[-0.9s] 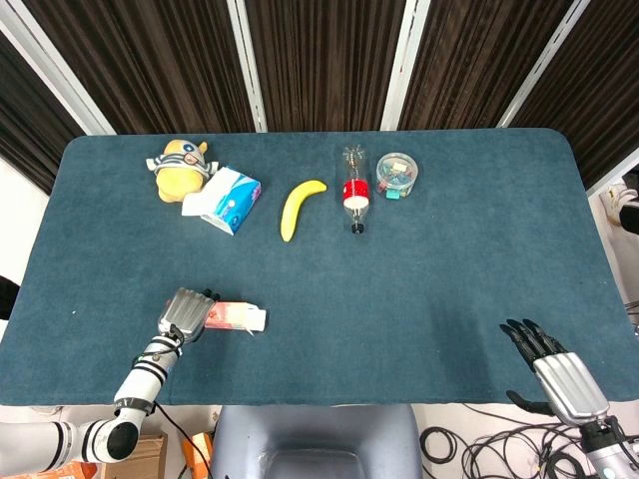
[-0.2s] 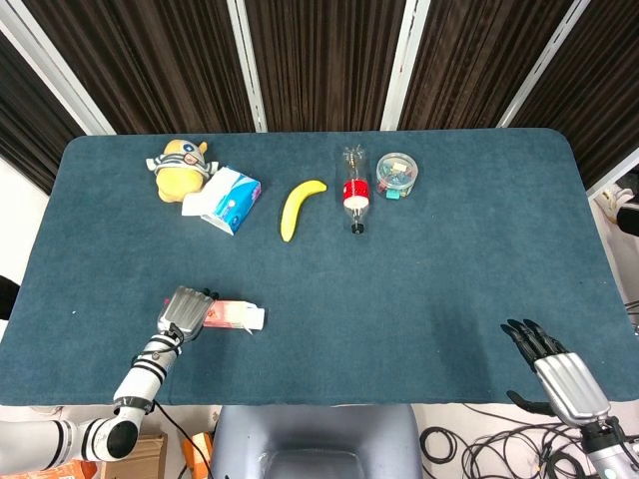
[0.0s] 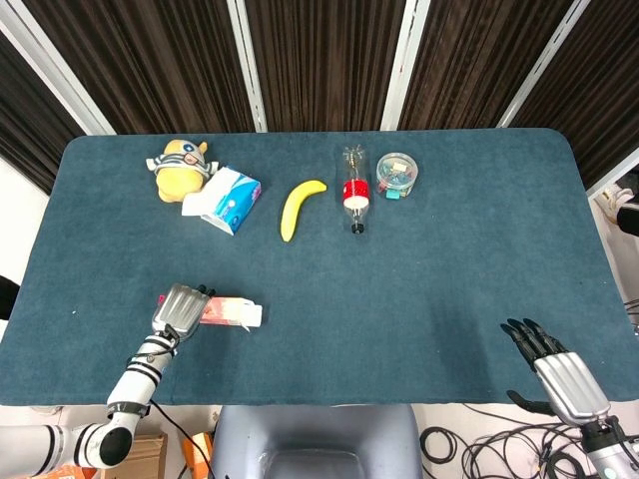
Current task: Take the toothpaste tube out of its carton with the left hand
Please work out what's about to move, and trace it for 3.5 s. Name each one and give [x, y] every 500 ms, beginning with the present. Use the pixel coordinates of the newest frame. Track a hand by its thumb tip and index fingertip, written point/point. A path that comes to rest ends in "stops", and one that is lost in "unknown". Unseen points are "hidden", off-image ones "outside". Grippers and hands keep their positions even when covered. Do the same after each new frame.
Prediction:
red Colgate toothpaste carton: [208, 309] [174, 296] [162, 301] [152, 292] [131, 259] [147, 300] [164, 332] [168, 337]
pink and red toothpaste tube: hidden hidden [180, 304] [204, 304] [207, 311] stops
left robot hand: [195, 322]/[212, 292] [179, 310]/[188, 282] [175, 314]/[182, 287] [172, 306]/[177, 280] [144, 274]/[150, 245] [143, 314]/[157, 283] [154, 345]/[168, 314] [150, 354]/[167, 304]

